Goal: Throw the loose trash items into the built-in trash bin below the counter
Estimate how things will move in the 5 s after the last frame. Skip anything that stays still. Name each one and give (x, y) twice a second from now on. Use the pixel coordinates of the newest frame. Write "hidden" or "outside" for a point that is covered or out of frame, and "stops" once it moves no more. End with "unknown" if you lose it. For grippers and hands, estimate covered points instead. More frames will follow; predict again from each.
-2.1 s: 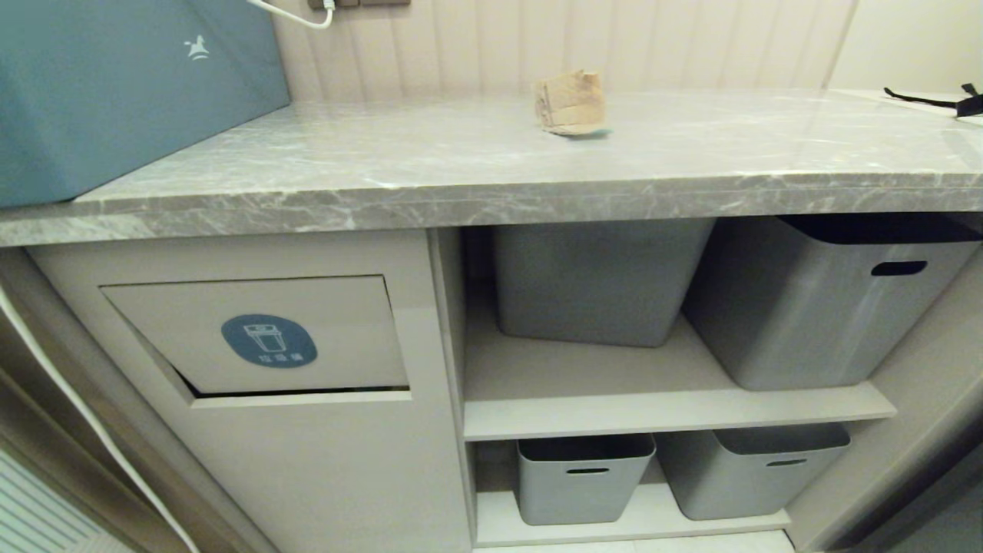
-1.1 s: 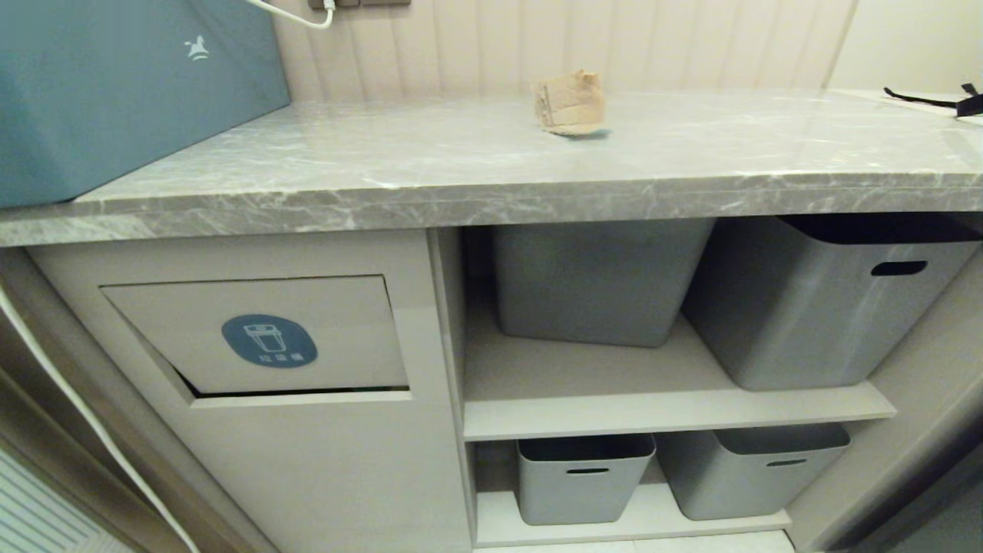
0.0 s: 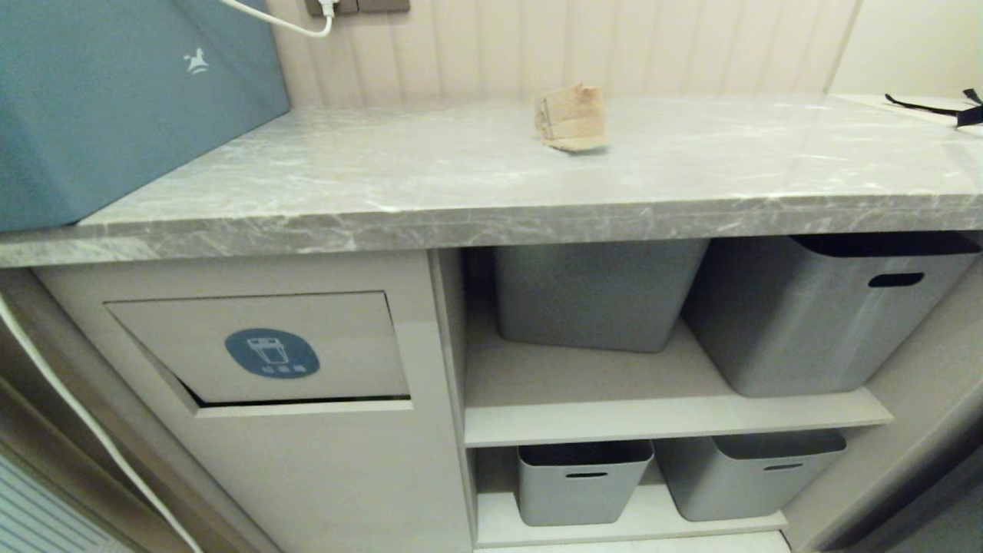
brown cardboard scrap: (571, 118) (564, 192) (561, 244) (558, 286) (557, 301) (557, 309) stops
trash bin flap with blue label: (267, 349) (294, 392) (312, 427) (326, 455) (331, 465) (334, 470) stops
robot's right gripper: outside outside outside outside outside outside outside outside outside (851, 225) (637, 213)

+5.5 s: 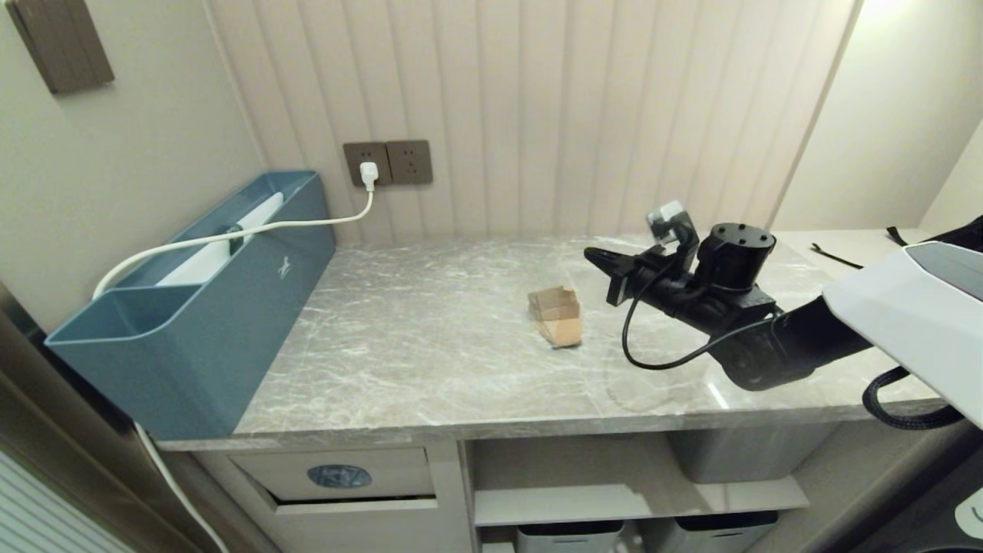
robot's right gripper: (595, 255) (574, 276) (568, 270) (563, 292) (559, 298) (560, 293) (562, 287) (564, 299) (569, 303) (555, 305) (559, 281)

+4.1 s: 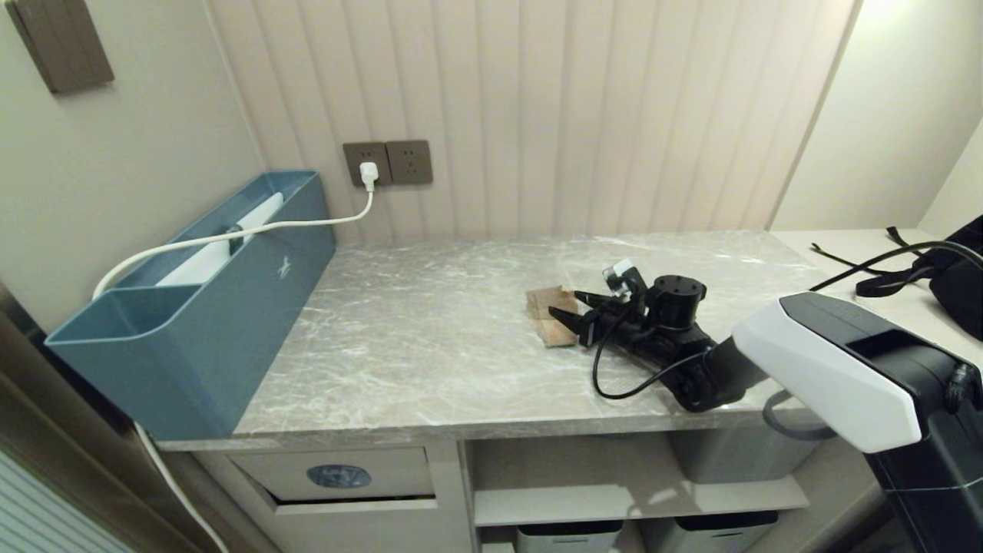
brown cardboard scrap: (553, 315) (556, 306) (559, 296) (549, 360) (545, 386) (545, 386) (545, 386) (545, 386) (545, 386) (544, 384) (541, 364)
robot's right gripper: (568, 303) (554, 305) (559, 276) (560, 268) (564, 298) (611, 314) (599, 341) (576, 356) (552, 362) (549, 364) (544, 356)

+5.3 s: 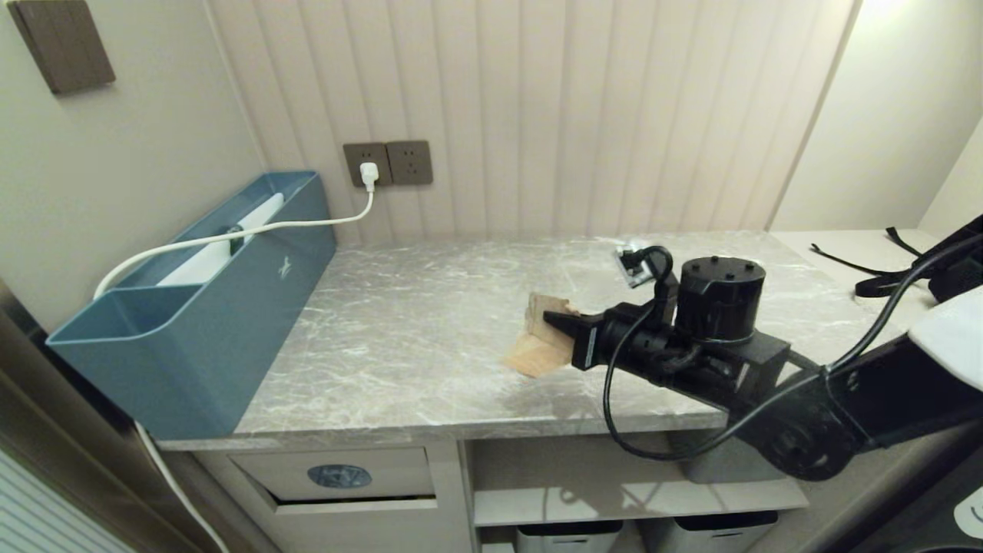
brown cardboard scrap: (542, 336) (534, 303) (525, 269) (481, 281) (468, 283) (473, 296) (474, 310) (476, 312) (443, 285) (399, 276) (299, 317)
robot's left gripper: outside outside (182, 419) (388, 329) (415, 339) (436, 318) (446, 324) (448, 322) (417, 301) (373, 282) (282, 316)
robot's right gripper: (555, 319) (558, 282) (543, 245) (497, 263) (489, 264) (493, 269) (488, 276) (486, 306) (583, 291) (854, 318) outside

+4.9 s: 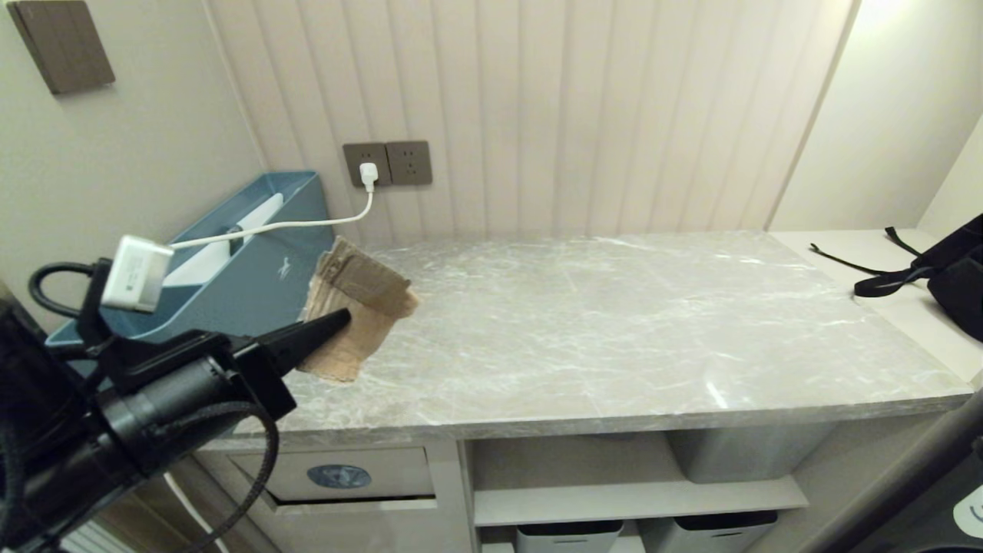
brown cardboard scrap: (352, 309) (154, 339) (127, 462) (117, 548) hidden hidden hidden hidden hidden hidden hidden
trash bin flap with blue label: (336, 475) (336, 475) (336, 475) (336, 475) (336, 474) (334, 471) (330, 461) (316, 434) (300, 403) (280, 367) (264, 339)
robot's left gripper: (318, 317) (104, 349) (20, 531) outside outside outside outside stops

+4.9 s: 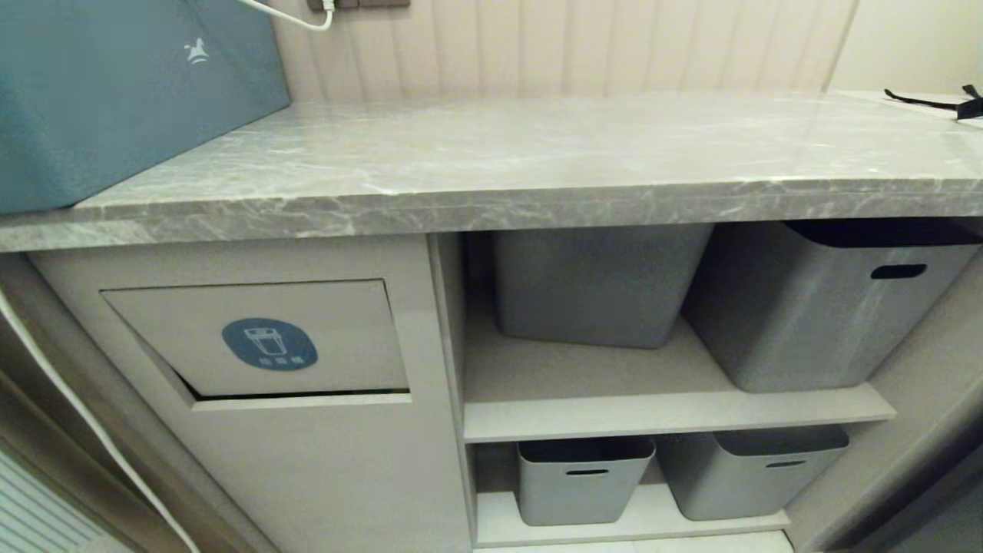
brown cardboard scrap: hidden hidden hidden (218, 376) (233, 372) (267, 356) (285, 346) (290, 342) (298, 344) hidden hidden
trash bin flap with blue label: (264, 339) (264, 338) (263, 336) (263, 335) (265, 331) (272, 317) (275, 310) stops
robot's left gripper: outside outside (74, 447) (178, 390) (202, 376) (247, 358) (261, 348) (265, 343) stops

